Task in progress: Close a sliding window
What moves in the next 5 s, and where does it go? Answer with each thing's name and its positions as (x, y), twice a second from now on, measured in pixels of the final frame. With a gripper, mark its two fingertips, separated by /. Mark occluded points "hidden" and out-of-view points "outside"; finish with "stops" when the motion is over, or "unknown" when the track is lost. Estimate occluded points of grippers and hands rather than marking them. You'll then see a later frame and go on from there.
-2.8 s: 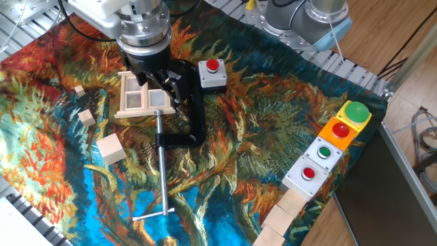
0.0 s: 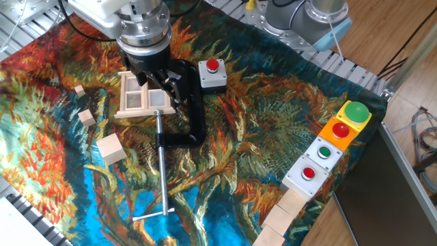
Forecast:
gripper: (176, 103)/(146, 83) (176, 103)/(146, 83) (176, 103)/(146, 83) (162, 98)/(161, 97) (164, 105)/(163, 104) (164, 107)/(164, 107) (164, 110)/(164, 109) (162, 114)/(161, 114) (158, 109)/(158, 109) (156, 106)/(155, 106) (156, 106)/(156, 106)

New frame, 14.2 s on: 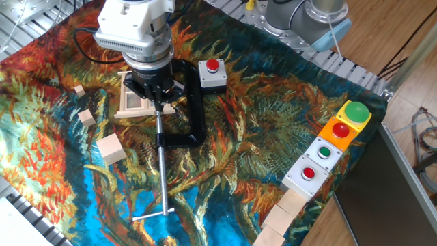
gripper: (161, 108)/(161, 108) (162, 107)/(161, 107) (162, 108)/(161, 108) (157, 103)/(157, 103) (154, 105)/(153, 105) (160, 102)/(158, 102) (162, 99)/(159, 98) stops

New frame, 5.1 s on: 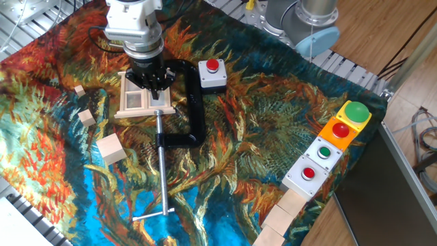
sliding window sash: (157, 99) (157, 99) (157, 99) (157, 99) (157, 99) (157, 98) (157, 97) (158, 94) (158, 90) (159, 86) (159, 85)
gripper: (159, 98)/(156, 98) (160, 97)/(156, 97) (161, 99)/(157, 98) (161, 99)/(157, 99) (160, 97)/(157, 97) (160, 95)/(156, 95) (160, 93)/(156, 93) (161, 90)/(158, 90) (163, 86)/(159, 85) (164, 79)/(160, 79) (164, 82)/(160, 81)

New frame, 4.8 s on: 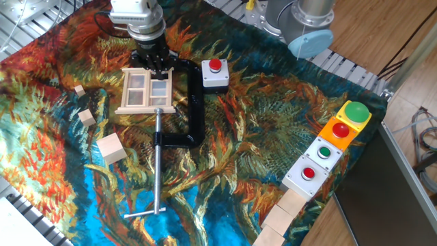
gripper: (164, 79)/(160, 79) (163, 84)/(159, 84) (162, 87)/(158, 87) (162, 86)/(158, 86) (162, 83)/(158, 82) (163, 78)/(159, 78) (164, 75)/(160, 75) (164, 75)/(160, 75) (157, 70)/(157, 70) (157, 75)/(157, 75) (171, 81)/(171, 81)

